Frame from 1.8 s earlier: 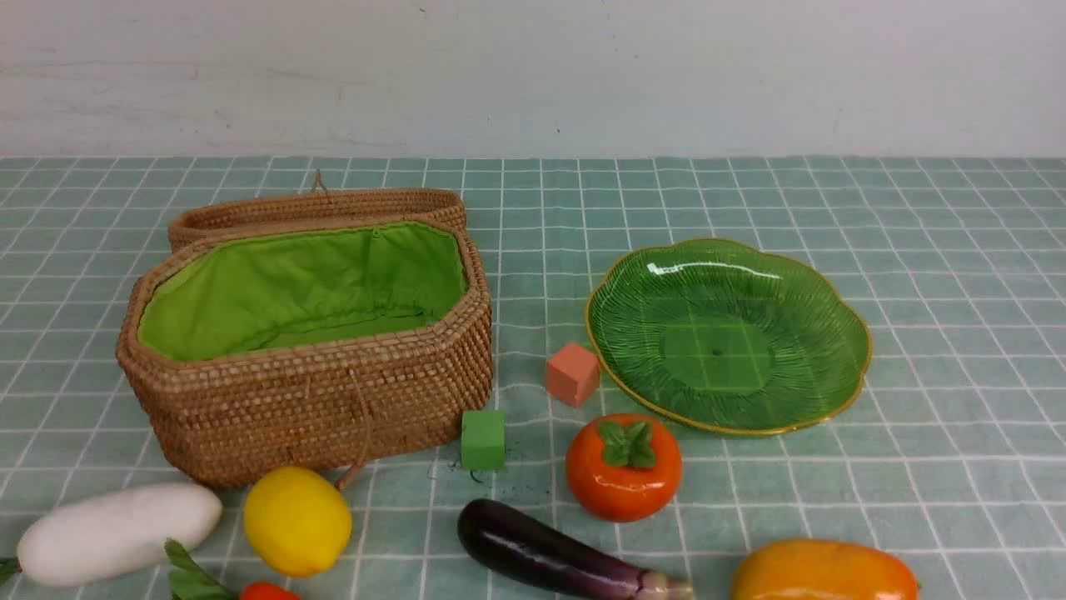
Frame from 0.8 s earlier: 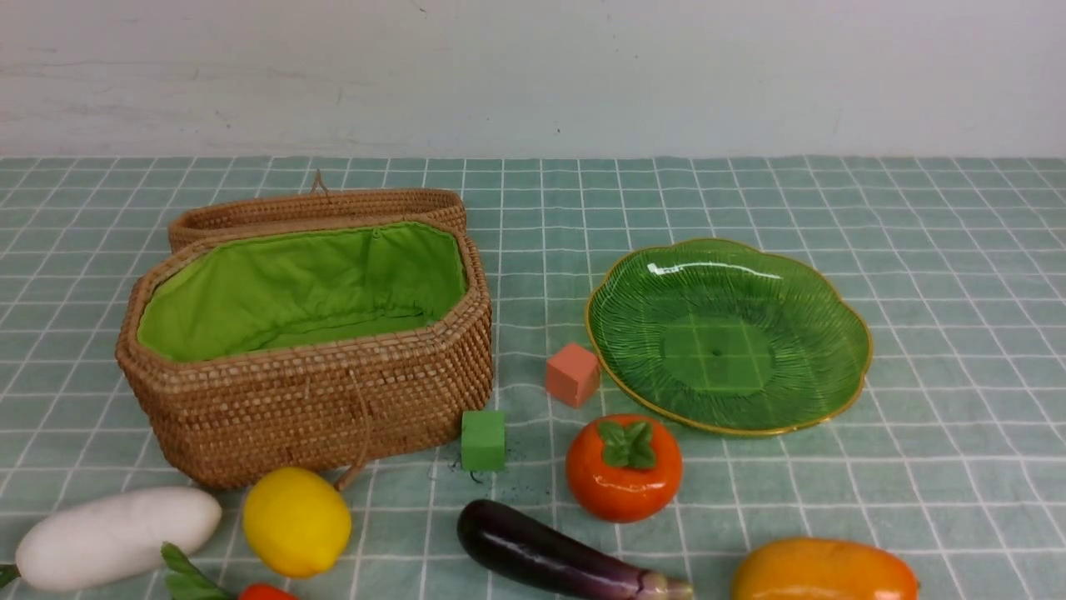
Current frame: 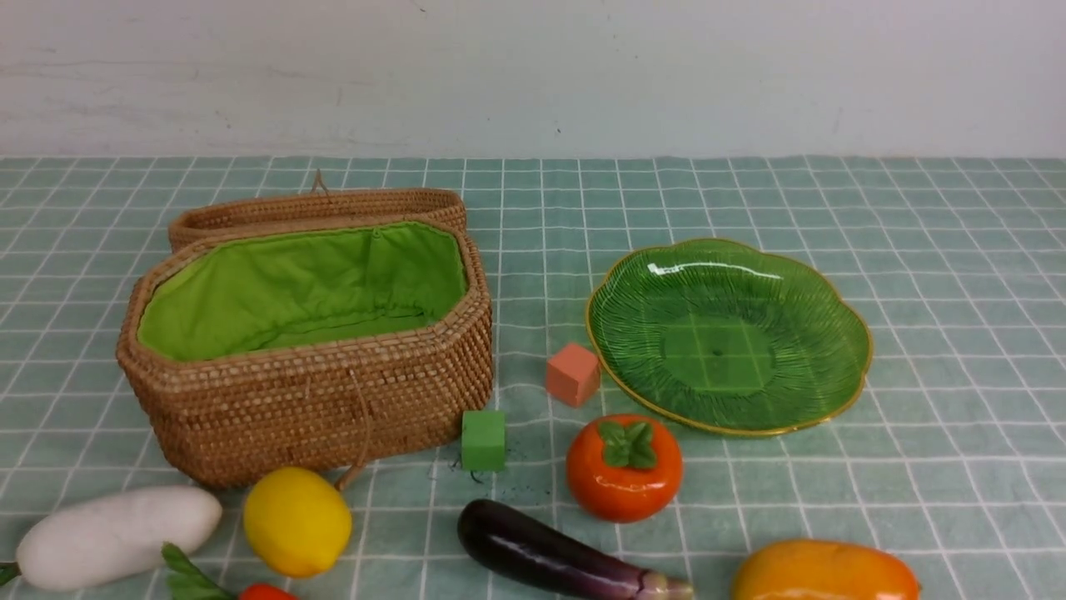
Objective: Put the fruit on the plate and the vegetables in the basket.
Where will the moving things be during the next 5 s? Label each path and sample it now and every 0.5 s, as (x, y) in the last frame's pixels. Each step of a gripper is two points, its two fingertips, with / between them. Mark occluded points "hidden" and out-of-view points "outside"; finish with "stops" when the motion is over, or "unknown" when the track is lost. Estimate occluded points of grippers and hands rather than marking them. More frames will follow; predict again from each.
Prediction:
white radish: (117, 538) (117, 538) (117, 538) (117, 536) (103, 545) (130, 383) (228, 361) (325, 338) (345, 332) stops
carrot with green leaves: (263, 595) (263, 595) (263, 595) (263, 595) (263, 595) (263, 595) (263, 595) (263, 595) (263, 595) (263, 595) (263, 569)
robot's left gripper: outside outside (17, 455)/(75, 487) (86, 482)/(135, 557) (78, 528)/(115, 586) (91, 378)/(159, 422) (158, 170)/(226, 203) (230, 187)/(298, 248) (159, 409)/(243, 425) (327, 596)/outside outside

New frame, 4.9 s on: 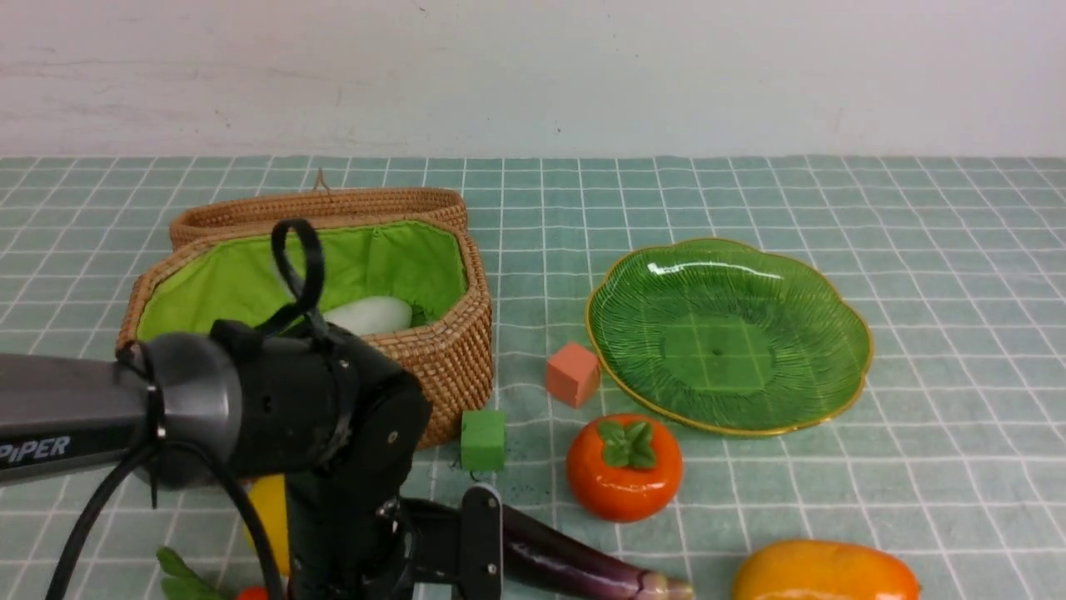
carrot with green leaves: (263, 595) (260, 463) (239, 299) hidden hidden hidden hidden hidden hidden hidden hidden
yellow lemon: (291, 522) (296, 522) (298, 522) (298, 522) (298, 522) (298, 522) (300, 522) (301, 523) (306, 541) (371, 522) (576, 320)
robot's left gripper: outside (369, 596)/outside (278, 253)/(289, 292) (332, 234)/(350, 280) (269, 217)/(335, 281) (220, 475)/(304, 441) (239, 528)/(330, 484) (255, 524)/(331, 489) (214, 536)/(299, 518) (321, 500)/(400, 487) (539, 294)/(613, 294)

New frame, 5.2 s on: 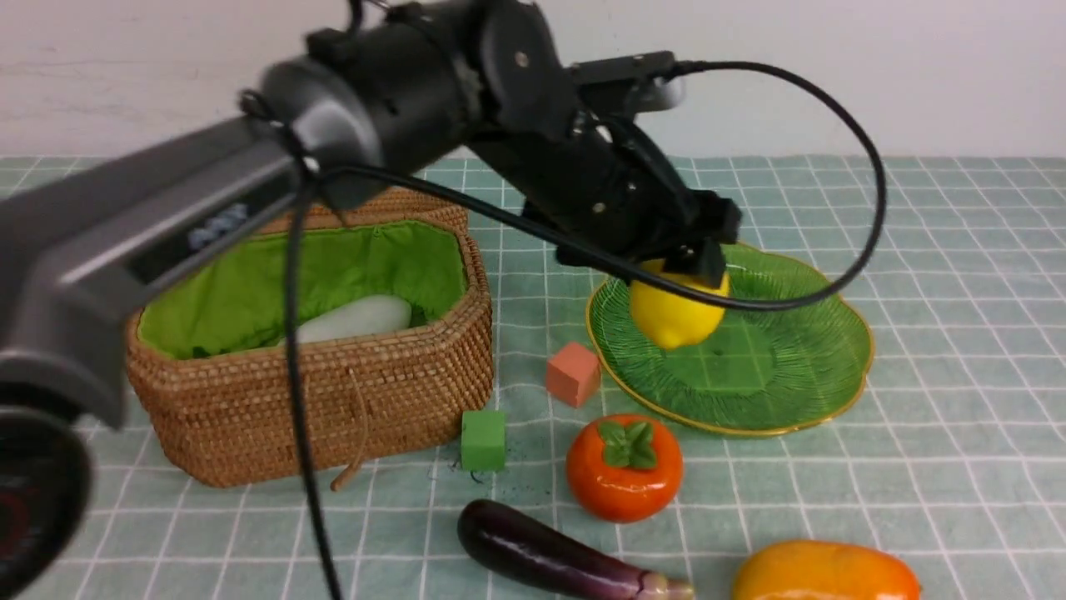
yellow lemon: (678, 298) (715, 357) (700, 357) stops
robot's left gripper: (651, 273)/(722, 278) (683, 334)/(748, 344) (674, 334)/(741, 345) (658, 337)/(736, 352) (574, 235)/(614, 251) (188, 130)/(188, 130) outside outside outside outside outside

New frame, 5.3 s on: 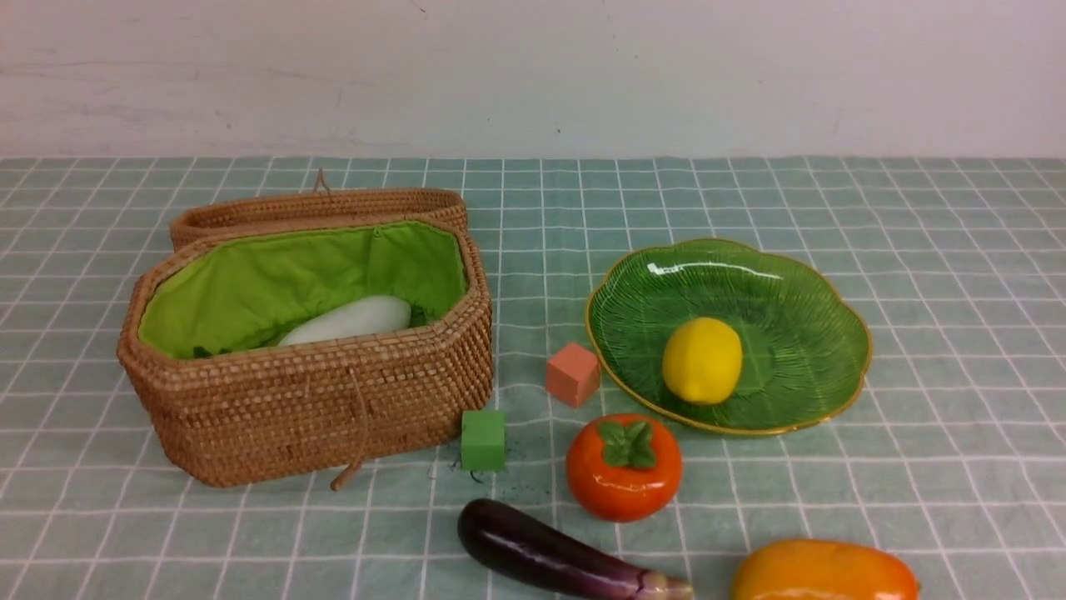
orange mango: (826, 580) (826, 580) (826, 580) (826, 580) (826, 580) (826, 580) (826, 580) (823, 555) (820, 529) (812, 380) (789, 319)
robot's right gripper: outside outside outside outside outside outside (941, 462)/(991, 444) (815, 581)/(862, 500) outside/(841, 555) (805, 222)/(879, 207) (750, 324)/(825, 323)

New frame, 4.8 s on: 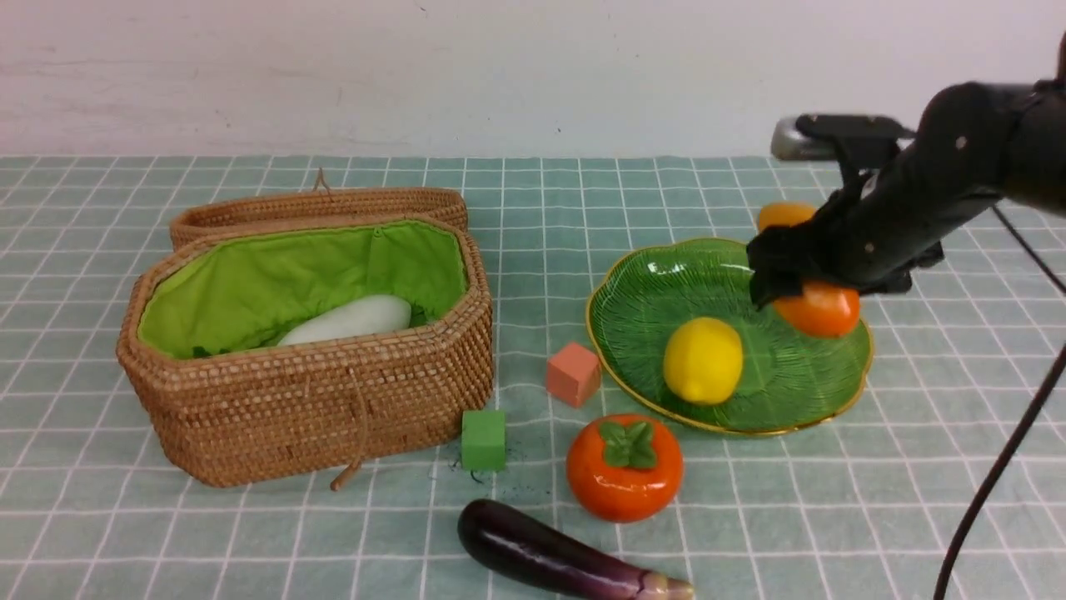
orange mango: (806, 272) (787, 341) (793, 332) (775, 313) (769, 314) (765, 320) (763, 322) (761, 322) (783, 325) (791, 332) (796, 328)
red-orange persimmon: (623, 468) (623, 468) (623, 468) (620, 469) (624, 445) (696, 309) (764, 256) (710, 277) (715, 278) (725, 278) (736, 282)
robot's right gripper: (760, 288)/(826, 285) (763, 277)/(839, 271) (615, 433)/(693, 430) (616, 451)/(688, 468) (594, 460)/(651, 473) (623, 340)/(675, 358) (765, 259)/(810, 287) (735, 261)/(791, 295) (731, 259)/(788, 276) (549, 500)/(586, 437) (515, 591)/(544, 528)

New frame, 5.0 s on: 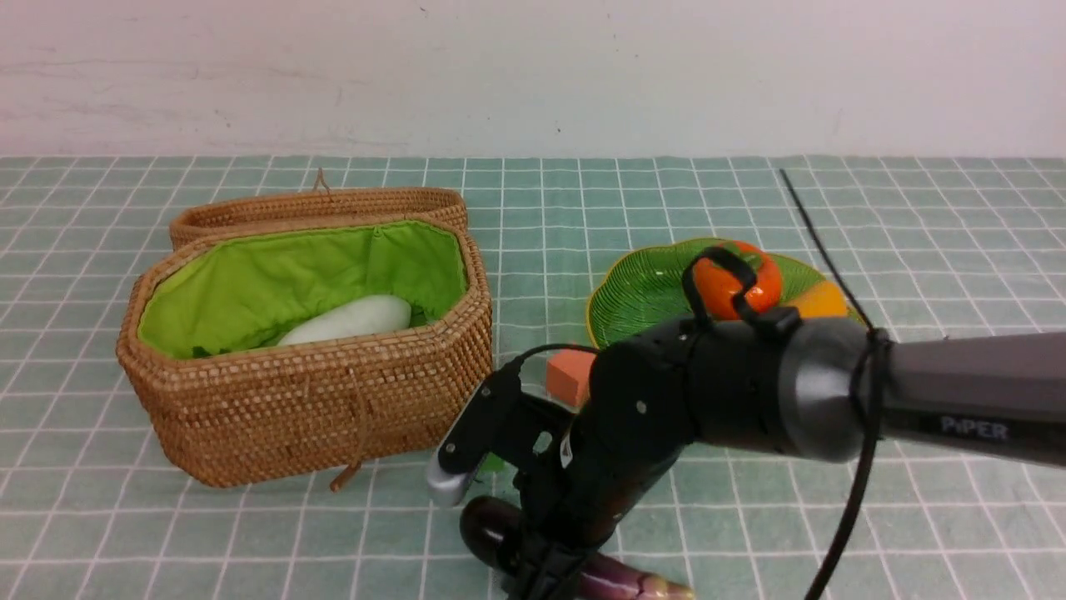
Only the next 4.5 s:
purple eggplant: (563, 557) (506, 410) (310, 195) (301, 295) (258, 295) (266, 295) (266, 295) (266, 295) (268, 296) (274, 300)
robot's right gripper: (513, 589)/(543, 524) (466, 415)/(489, 366) (262, 209)/(294, 164) (262, 291)/(312, 221) (398, 303)/(454, 231) outside outside outside (350, 237)/(423, 195) (351, 252)/(429, 214)

